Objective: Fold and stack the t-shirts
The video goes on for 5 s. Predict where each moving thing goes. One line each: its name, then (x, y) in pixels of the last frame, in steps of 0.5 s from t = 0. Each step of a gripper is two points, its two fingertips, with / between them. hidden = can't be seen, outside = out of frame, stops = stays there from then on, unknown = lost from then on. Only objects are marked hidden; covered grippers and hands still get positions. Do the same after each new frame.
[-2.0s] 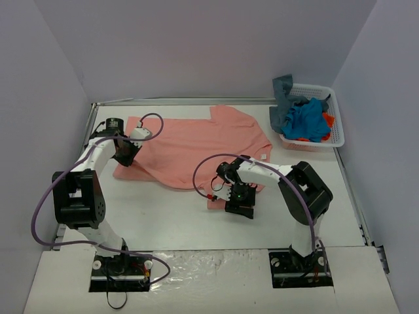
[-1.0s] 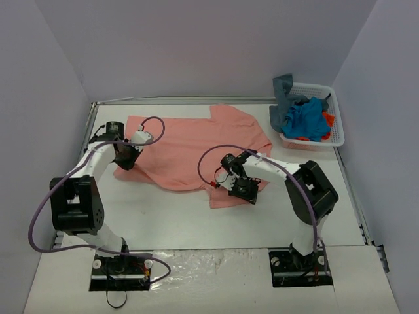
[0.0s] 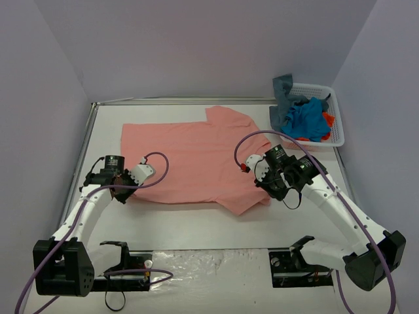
robot's left gripper: (126, 195)/(127, 196) (124, 199)/(126, 201) (117, 196)/(118, 199) (118, 207)/(118, 217) (121, 209)/(120, 222) (122, 209)/(121, 221) (121, 214)/(121, 214) (119, 200)/(119, 200) (118, 200)/(118, 200) (118, 190)/(118, 190) (119, 186)/(119, 186)
robot's right gripper: (272, 196)/(272, 196) (273, 196)/(273, 196) (276, 194)/(276, 194) (276, 196)/(276, 196) (276, 195)/(276, 195) (277, 194)/(277, 194) (277, 193)/(277, 193) (276, 191)/(276, 191) (276, 176)/(276, 176) (272, 164)/(272, 164) (265, 156)/(265, 156)

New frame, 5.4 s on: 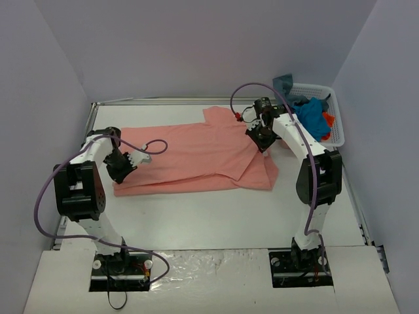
robot's left gripper: (120, 183)/(120, 183) (120, 180)/(121, 180) (117, 175)/(120, 181) (103, 165)/(109, 173) (118, 182)/(118, 182) (122, 188)/(122, 188) stops
robot's right gripper: (262, 151)/(262, 151) (259, 149)/(259, 149) (257, 148)/(258, 147) (255, 144)/(261, 139) (262, 161)/(264, 160) (241, 172)/(243, 168) (236, 173)/(240, 167) (234, 175)/(237, 170) (235, 177)/(237, 174) (235, 177)/(237, 174) (232, 179)/(234, 176)

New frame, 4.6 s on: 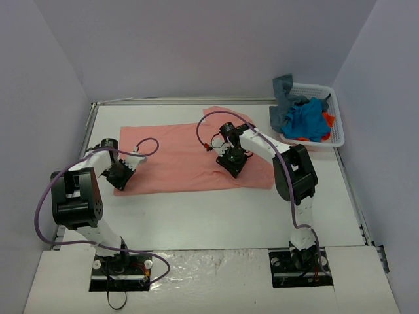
robot's right gripper: (235, 177)/(237, 174) (232, 180)/(234, 176) (234, 178)/(234, 178) (233, 173)/(233, 173) (227, 160)/(227, 160) (222, 161)/(222, 161) (218, 152)/(220, 148) (240, 161)/(245, 154) (263, 187)/(269, 180) (265, 190)/(270, 183) (270, 186)/(270, 186)

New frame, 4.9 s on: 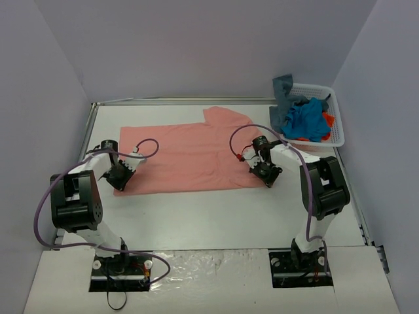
salmon pink t-shirt: (198, 154) (198, 154) (198, 155) (198, 158) (199, 169) (199, 174) stops
robot's left gripper: (123, 190)/(123, 190) (122, 190)/(122, 190) (122, 190)/(122, 190) (122, 196)/(122, 196) (120, 215)/(120, 215) (115, 208)/(118, 213) (104, 168)/(112, 176) (116, 158)/(123, 160) (113, 141)/(122, 144) (118, 144)/(126, 148) (120, 146)/(125, 150)
robot's right gripper: (269, 186)/(269, 186) (273, 185)/(273, 185) (273, 186)/(273, 186) (274, 190)/(274, 190) (278, 204)/(278, 204) (276, 209)/(280, 204) (263, 167)/(270, 158) (246, 148)/(253, 141) (243, 140)/(251, 133) (243, 149)/(251, 143) (245, 151)/(253, 145)

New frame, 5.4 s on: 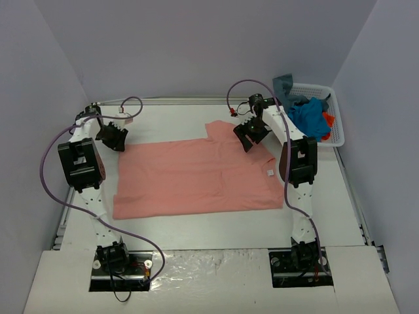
robot's left gripper: (121, 148)/(125, 151) (128, 151)/(128, 151) (129, 158)/(129, 158) (128, 154)/(128, 154) (130, 160)/(130, 160) (131, 159)/(131, 159) (132, 158)/(132, 158) (133, 161)/(133, 161) stops
robot's right gripper: (246, 151)/(254, 144) (243, 132)/(253, 125) (234, 124)/(244, 121) (236, 131)/(236, 131) (238, 134)/(238, 134) (224, 148)/(224, 148) (231, 158)/(233, 156) (228, 134)/(232, 131) (223, 143)/(228, 140) (223, 145)/(225, 144) (224, 144)/(224, 144)

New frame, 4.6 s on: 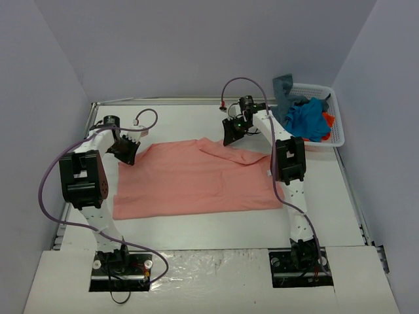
salmon pink t-shirt: (198, 179) (198, 179) (198, 177) (199, 177) (199, 178) (199, 182) (200, 185) stops
robot's left gripper: (133, 164)/(133, 164) (133, 164)/(133, 164) (130, 158)/(130, 158) (124, 158)/(124, 158) (118, 157)/(118, 157) (116, 163)/(116, 163) (117, 167)/(117, 167) (119, 174)/(119, 175) (120, 179)/(120, 180) (121, 186)/(123, 190) (119, 181)/(124, 186)
robot's right gripper: (224, 145)/(224, 144) (224, 144)/(224, 144) (234, 127)/(234, 127) (243, 127)/(243, 127) (250, 132)/(250, 132) (258, 143)/(258, 143) (261, 150)/(261, 150) (266, 150)/(266, 150) (266, 167)/(266, 167) (262, 188)/(265, 185) (248, 171)/(251, 167)

